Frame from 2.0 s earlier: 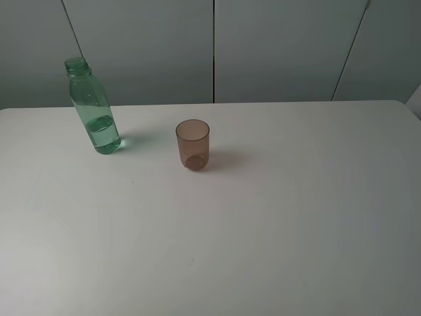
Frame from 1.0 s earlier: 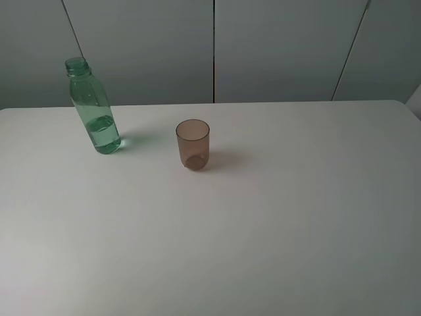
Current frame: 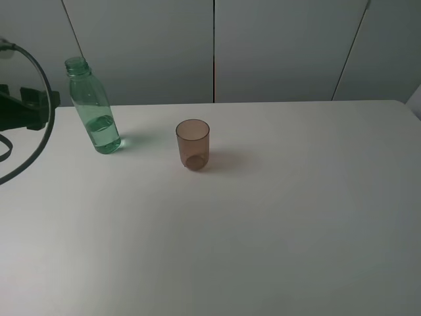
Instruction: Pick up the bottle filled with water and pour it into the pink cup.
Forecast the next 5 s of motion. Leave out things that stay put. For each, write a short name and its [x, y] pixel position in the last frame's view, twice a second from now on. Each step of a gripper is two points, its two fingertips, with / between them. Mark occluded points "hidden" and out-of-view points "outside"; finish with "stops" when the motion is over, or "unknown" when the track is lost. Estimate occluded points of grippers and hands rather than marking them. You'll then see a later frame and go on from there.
green transparent bottle: [93, 107] [93, 107] [93, 107] [93, 107] [93, 107] [93, 107] [93, 107] [95, 107] [97, 107] [104, 100] [129, 61]
black robot gripper: [14, 97]/[59, 99] [36, 121]/[81, 129] [50, 124]/[91, 132] [61, 123]/[100, 130] [72, 121]/[109, 128] [79, 119]/[115, 125] [85, 118]/[120, 123] [88, 117]/[122, 122] [90, 116]/[122, 122] [97, 107]/[126, 115] [121, 65]/[149, 80]

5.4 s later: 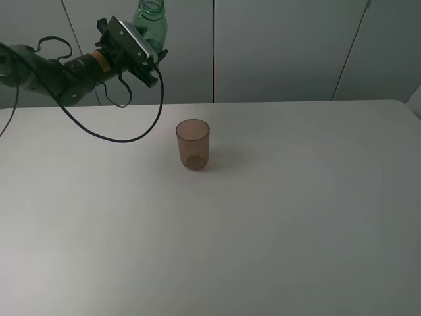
green transparent bottle: [149, 30] [173, 56] [180, 62] [183, 75] [185, 84] [184, 85] [184, 86] [185, 84] [188, 80] stops
black robot gripper: [141, 31]/[168, 51] [167, 49]/[187, 77] [178, 49]/[193, 79] [188, 57]/[191, 89] [194, 63]/[188, 95] [194, 64]/[187, 94] [194, 64]/[186, 93] [197, 63]/[188, 90] [201, 63]/[191, 87] stops

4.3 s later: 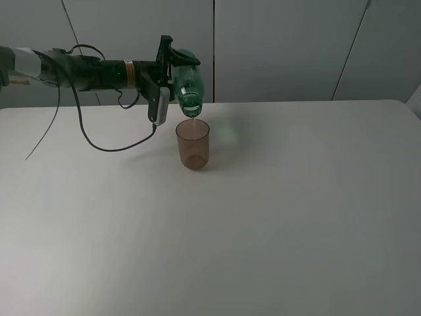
green transparent bottle: [187, 80] [187, 80] [187, 80] [187, 79] [187, 77] [187, 76] [187, 74] [188, 73] [192, 73] [194, 68] [196, 70]
black robot gripper: [201, 63]/[191, 86] [201, 63]/[190, 85] [201, 63]/[190, 85] [201, 62]/[190, 84] [201, 60]/[191, 81] [201, 58]/[192, 79] [201, 56]/[192, 78] [203, 56]/[194, 77] [207, 54]/[198, 76] [210, 50]/[200, 71] [212, 52]/[201, 72]

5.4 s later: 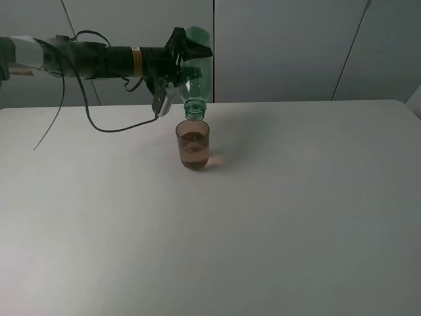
green transparent bottle: [197, 71] [184, 48] [172, 30] [162, 57] [160, 85] stops
black robot gripper: [212, 53]/[201, 72] [193, 40]/[196, 61] [175, 34]/[193, 50] [163, 63]/[182, 72] [160, 92]/[179, 99] [162, 93]/[181, 102] [162, 93]/[181, 102] [162, 94]/[182, 104] [157, 96]/[181, 109] [140, 93]/[171, 111] [115, 89]/[149, 111]

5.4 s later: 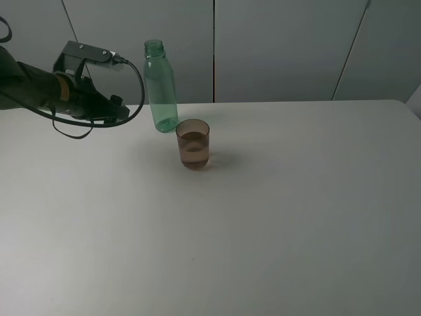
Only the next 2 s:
black robot gripper: [93, 86]/[130, 111] [32, 73]/[81, 110] [0, 112]/[28, 141] outside outside

